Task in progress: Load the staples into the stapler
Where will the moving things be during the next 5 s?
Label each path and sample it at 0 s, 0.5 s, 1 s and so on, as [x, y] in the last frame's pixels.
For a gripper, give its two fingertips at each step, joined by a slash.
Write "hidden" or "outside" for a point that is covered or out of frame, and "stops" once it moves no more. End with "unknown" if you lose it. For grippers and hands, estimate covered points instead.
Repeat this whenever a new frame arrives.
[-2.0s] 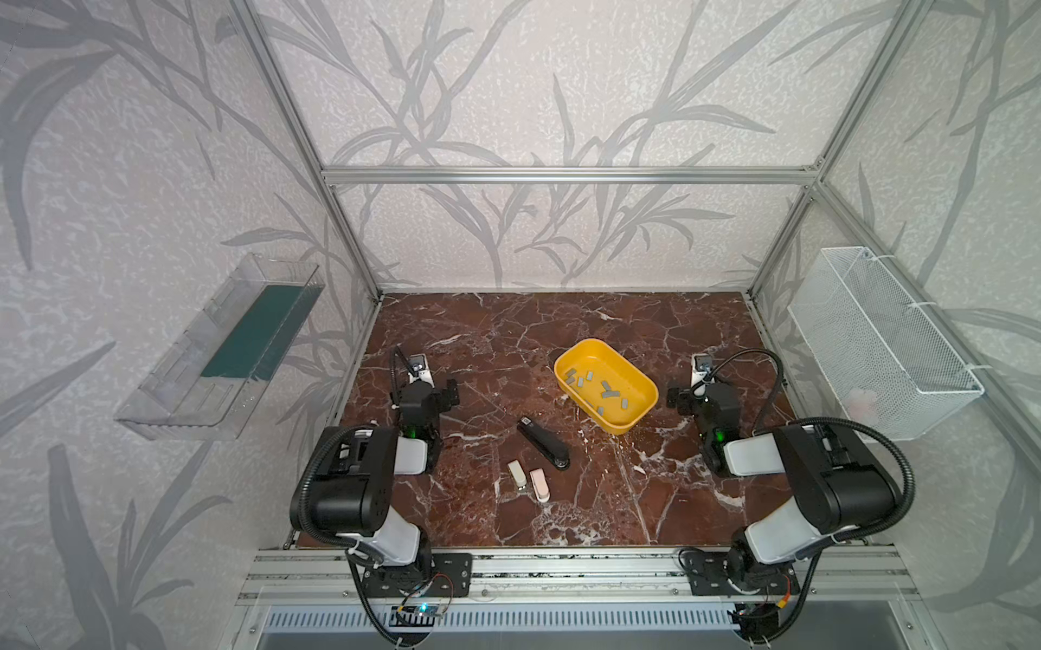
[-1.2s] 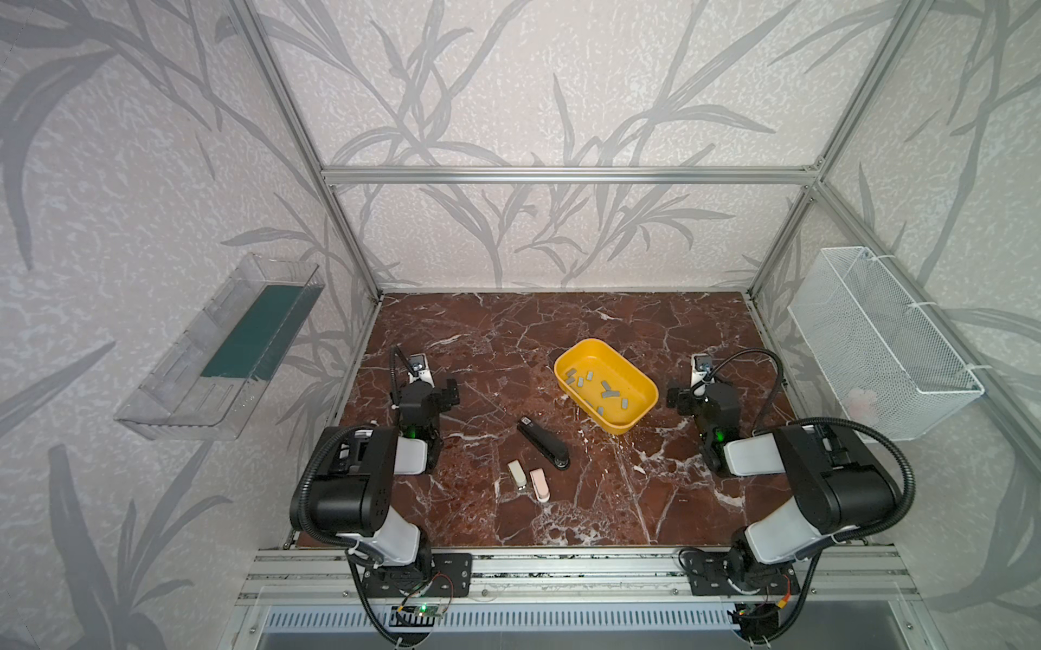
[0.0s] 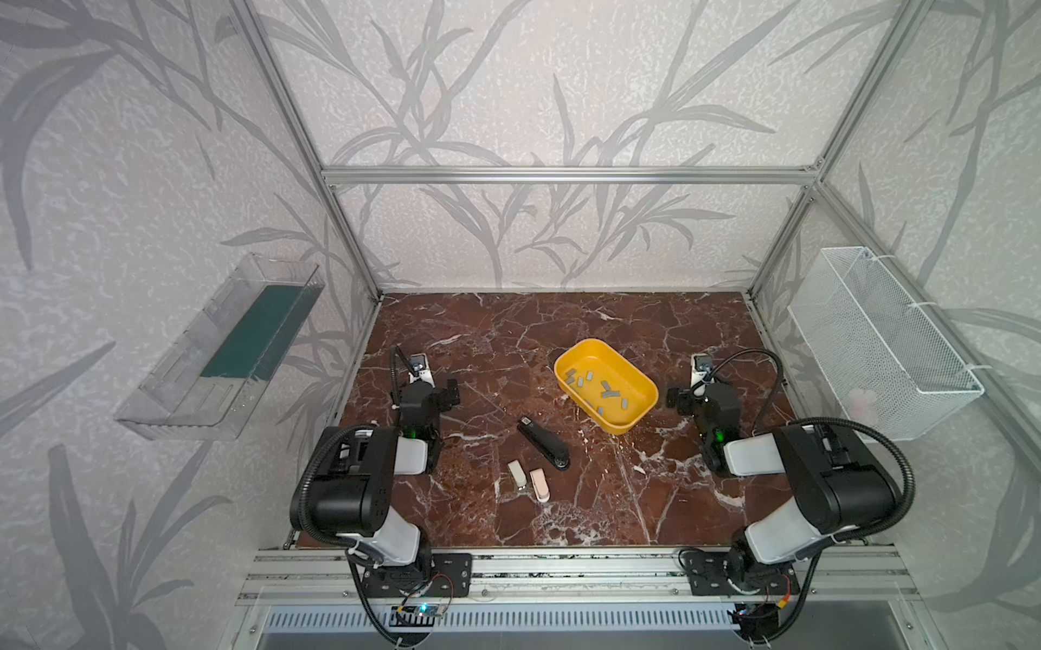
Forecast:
robot's left gripper: [408, 379]/[447, 373] [406, 377]/[446, 372] [411, 342]/[449, 331] [402, 282]/[440, 274] [452, 261]/[486, 275] [555, 399]/[552, 426] [569, 427]/[558, 453] [571, 441]/[558, 465] [568, 450]/[558, 467] [563, 453]/[558, 462] [574, 408]/[570, 418]
robot's right gripper: [671, 376]/[710, 374] [674, 376]/[713, 374] [717, 340]/[758, 355] [681, 349]/[713, 360] [667, 364]/[701, 374] [674, 373]/[710, 384] [683, 379]/[716, 390] [677, 385]/[711, 396] stops

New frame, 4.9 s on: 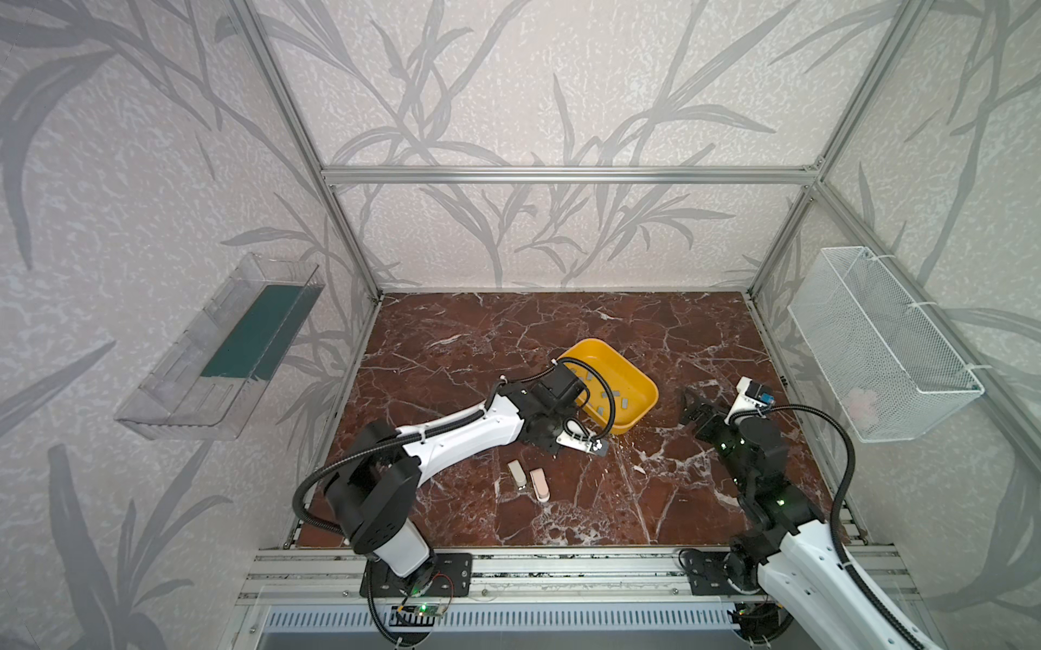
black stapler: [543, 435] [543, 418] [548, 417] [554, 422] [556, 422] [556, 422] [555, 423] [551, 420] [548, 414] [550, 414] [550, 422]
robot's left gripper: [571, 427]/[566, 437] [573, 382]/[572, 392] [575, 397]/[574, 409] [579, 403]/[579, 414] [579, 403]/[579, 414] [580, 400]/[580, 412] [579, 402]/[579, 414] [567, 393]/[568, 405] [566, 393]/[566, 405] [570, 396]/[570, 408] [568, 406]/[567, 417]
robot's right gripper: [684, 389]/[717, 402] [656, 389]/[678, 392] [635, 390]/[653, 388] [603, 402]/[615, 397] [585, 409]/[594, 406] [582, 408]/[588, 406] [579, 408]/[580, 408] [579, 402]/[581, 401] [584, 402]/[592, 402] [601, 393]/[617, 389] [624, 412]/[640, 396]

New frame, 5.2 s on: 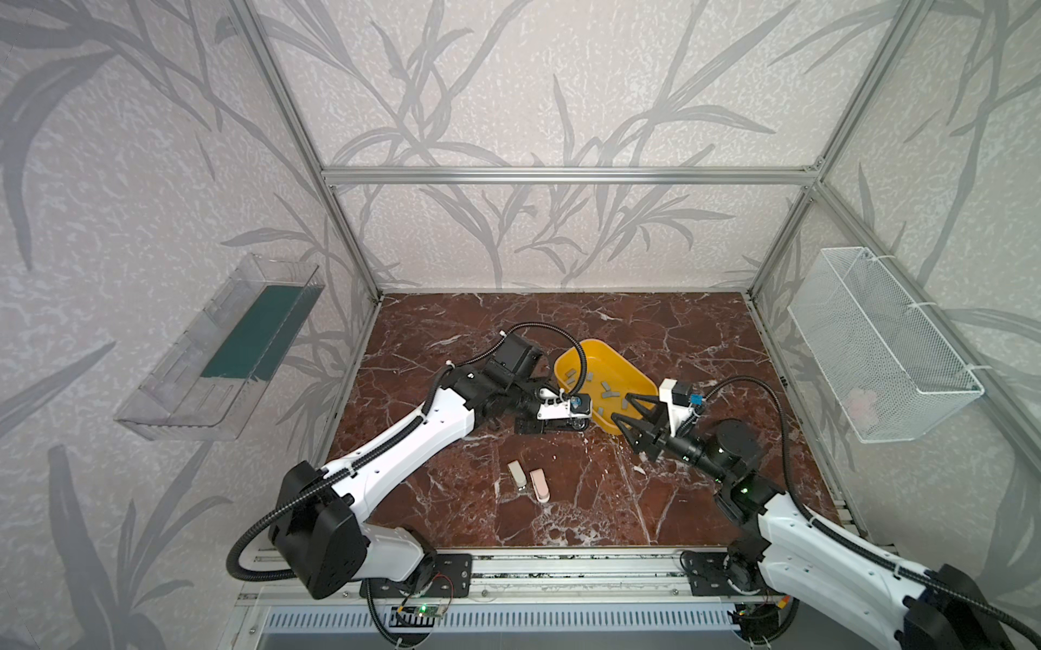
robot's left gripper: [567, 411]/[566, 422] [569, 419]/[567, 431] [572, 426]/[569, 437] [566, 423]/[564, 434] [564, 420]/[562, 432] [553, 404]/[552, 416] [540, 384]/[539, 396] [523, 361]/[525, 373] [515, 354]/[521, 370] [505, 337]/[516, 359] [524, 352]/[531, 377]
robot's right gripper: [613, 416]/[625, 397] [584, 436]/[591, 416] [570, 444]/[576, 428] [561, 439]/[564, 431] [559, 447]/[561, 439] [559, 442]/[561, 436] [571, 438]/[573, 433] [583, 435]/[586, 430] [591, 436]/[595, 431] [592, 437]/[596, 432] [583, 442]/[587, 438]

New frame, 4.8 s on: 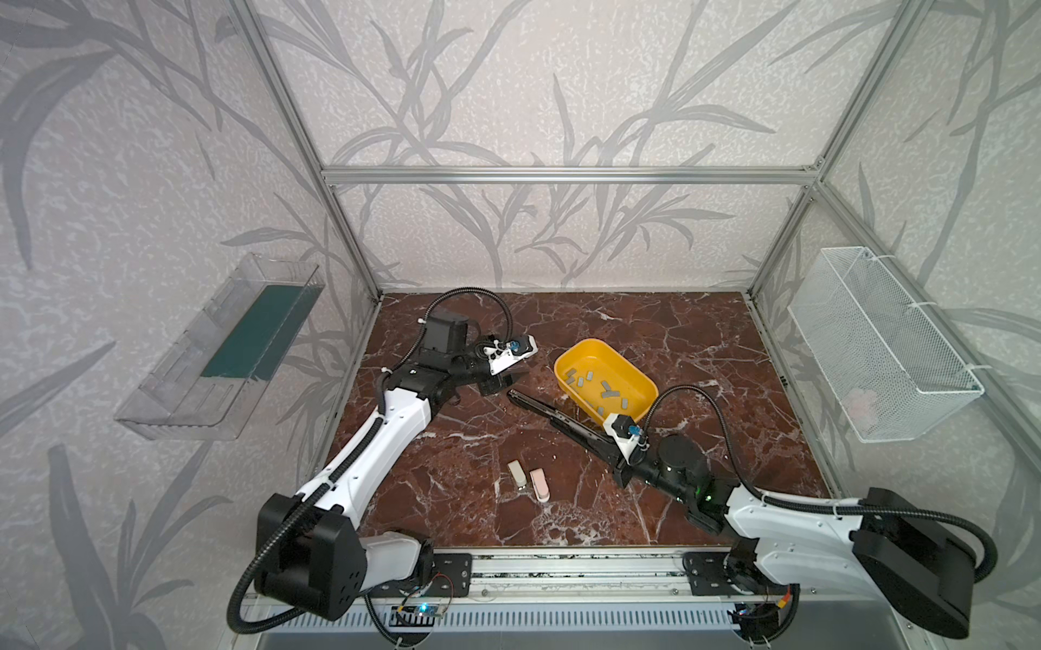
robot's left gripper: [519, 347]/[527, 371] [528, 356]/[533, 381] [529, 359]/[533, 384] [530, 360]/[534, 386] [536, 368]/[537, 394] [548, 433]/[538, 453] [554, 467]/[538, 483] [553, 476]/[536, 491] [553, 484]/[537, 497] [552, 486]/[540, 495] [552, 485]/[546, 490]
robot's right gripper: [588, 440]/[592, 435] [570, 437]/[574, 433] [572, 436]/[576, 433] [567, 434]/[576, 428] [562, 430]/[578, 418] [577, 420]/[601, 407] [604, 405]/[631, 394] stops

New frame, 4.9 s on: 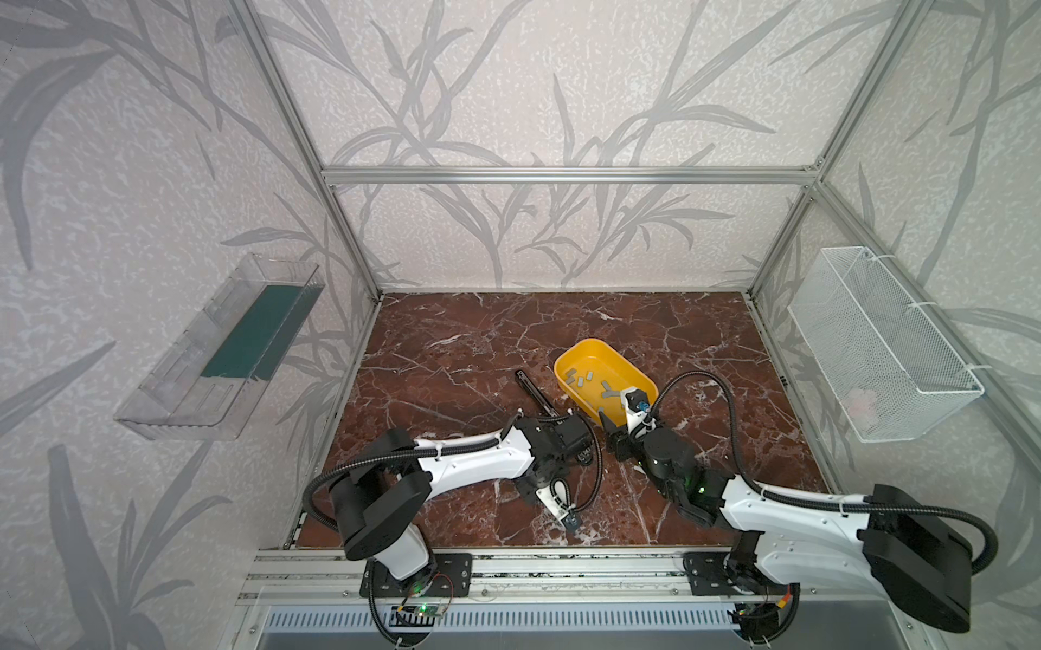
robot's left gripper: [550, 487]/[543, 492] [567, 437]/[563, 445] [570, 393]/[570, 402] [571, 388]/[571, 396] [578, 411]/[577, 420] stops
robot's right gripper: [601, 412]/[628, 401] [621, 398]/[650, 393] [617, 405]/[645, 399] [600, 411]/[624, 399] [590, 416]/[607, 404] [583, 416]/[598, 406] [582, 413]/[598, 404] [583, 412]/[598, 403] [584, 415]/[601, 406] [591, 422]/[605, 408] [593, 420]/[603, 407]

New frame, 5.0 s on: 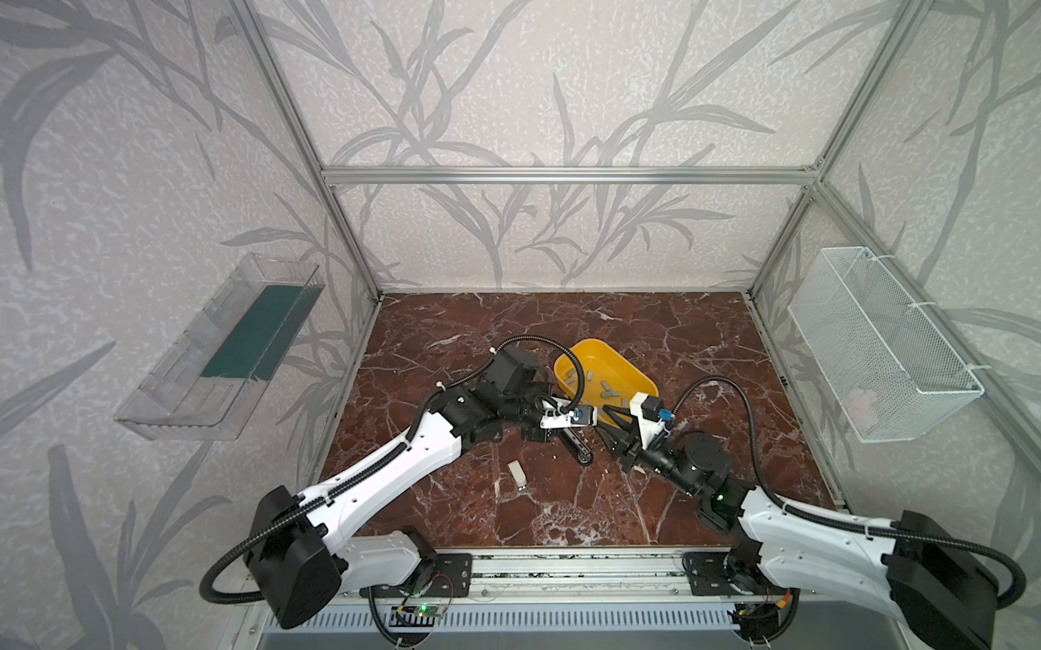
robot's left gripper: [577, 411]/[577, 420] [578, 416]/[577, 425] [579, 419]/[578, 428] [588, 417]/[587, 427] [588, 413]/[588, 423] [585, 409]/[585, 418] [575, 401]/[576, 410] [574, 398]/[574, 408] [573, 410]/[572, 420] [572, 424]/[569, 433] [581, 445]/[578, 455]
robot's right gripper: [593, 420]/[603, 407] [588, 414]/[599, 403] [584, 414]/[594, 405] [580, 417]/[590, 408] [575, 417]/[584, 409] [581, 414]/[594, 404] [596, 422]/[617, 402] [579, 441]/[598, 407] [564, 459]/[576, 420] [563, 462]/[573, 427] [564, 460]/[570, 433]

